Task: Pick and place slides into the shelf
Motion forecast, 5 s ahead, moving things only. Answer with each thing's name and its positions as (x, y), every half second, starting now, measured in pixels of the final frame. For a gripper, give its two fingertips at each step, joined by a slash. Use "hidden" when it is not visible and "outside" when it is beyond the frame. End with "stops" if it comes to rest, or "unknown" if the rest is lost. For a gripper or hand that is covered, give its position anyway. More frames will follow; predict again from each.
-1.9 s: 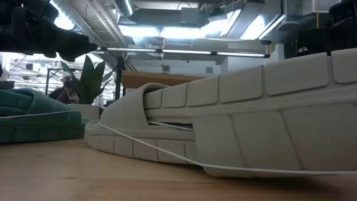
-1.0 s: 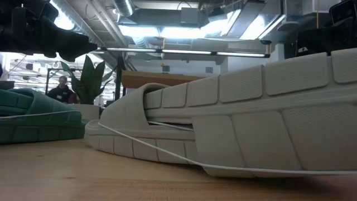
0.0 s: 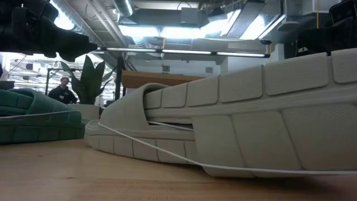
robot's left gripper: (96, 46)/(88, 41) (96, 46)/(88, 41) (96, 46)/(88, 41) (96, 46)/(88, 41) (96, 45)/(88, 40) (96, 46)/(88, 38) (89, 35)/(88, 34) (84, 22)/(84, 22) (94, 7)/(94, 7) (108, 14)/(108, 14) (108, 8)/(108, 8)
robot's right gripper: (298, 32)/(295, 33) (298, 32)/(295, 33) (297, 32)/(294, 33) (297, 32)/(294, 33) (298, 31)/(295, 33) (298, 30)/(295, 32) (296, 26)/(293, 27) (299, 16)/(296, 18) outside outside outside

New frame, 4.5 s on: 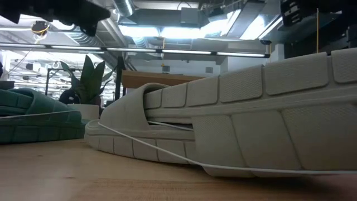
robot's right gripper: outside outside outside (315, 14)/(315, 14) (314, 30)/(314, 30) (326, 53)/(325, 53) (316, 59)/(313, 58) (319, 63)/(301, 57) (336, 89)/(307, 76) (320, 100)/(300, 82) (313, 100)/(296, 82)

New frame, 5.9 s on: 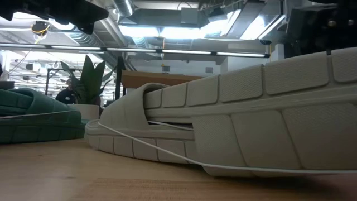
pink pair of slides: hidden hidden hidden hidden hidden hidden hidden hidden (340, 60) (321, 47) (297, 30)
robot's right gripper: (305, 110)/(288, 90) (296, 109)/(285, 89) (293, 116)/(282, 96) (294, 120)/(284, 102) (296, 121)/(287, 107) (296, 120)/(293, 115) (297, 113)/(297, 112) (293, 97)/(292, 96) (288, 65)/(287, 64) (270, 38)/(270, 37) (258, 31)/(258, 30)

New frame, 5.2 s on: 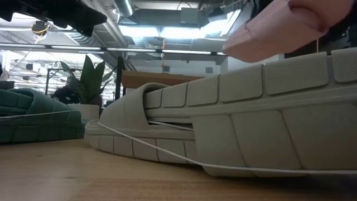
pink pair of slides: (287, 23) (255, 30) (239, 37) (236, 44) (234, 51) (234, 60) (236, 63) (239, 62) (239, 63) (238, 69) (238, 71)
robot's right gripper: (248, 29)/(248, 28) (232, 27)/(231, 26) (222, 36)/(221, 36) (219, 44)/(219, 44) (218, 48)/(218, 47) (219, 58)/(218, 57) (221, 61)/(221, 61) (223, 63)/(223, 63) (223, 63)/(222, 63) (221, 70)/(221, 69) (221, 70)/(221, 70)

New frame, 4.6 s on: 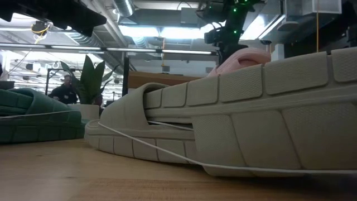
pink pair of slides: (238, 71) (238, 71) (237, 71) (236, 70) (236, 70) (234, 68) (231, 66) (229, 66) stops
wooden shelf with black frame: (194, 99) (193, 99) (192, 99) (189, 98) (188, 98) stops
robot's right gripper: (221, 70)/(221, 70) (221, 70)/(221, 70) (219, 70)/(218, 69) (217, 70)/(216, 68) (219, 70)/(216, 66) (220, 69)/(217, 66) (218, 58)/(217, 56) (218, 56)/(216, 55) (215, 55)/(214, 54) (215, 65)/(212, 63) (212, 66)/(211, 64)

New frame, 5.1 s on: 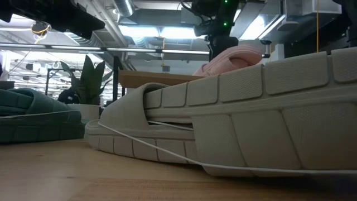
robot's right gripper: (212, 66)/(211, 65) (212, 65)/(212, 65) (212, 62)/(212, 62) (216, 60)/(216, 60) (217, 60)/(217, 60) (220, 59)/(220, 59) (224, 60)/(224, 60) (224, 60)/(223, 59) (222, 57)/(221, 56) (213, 23)/(212, 26) (214, 33)/(212, 35)

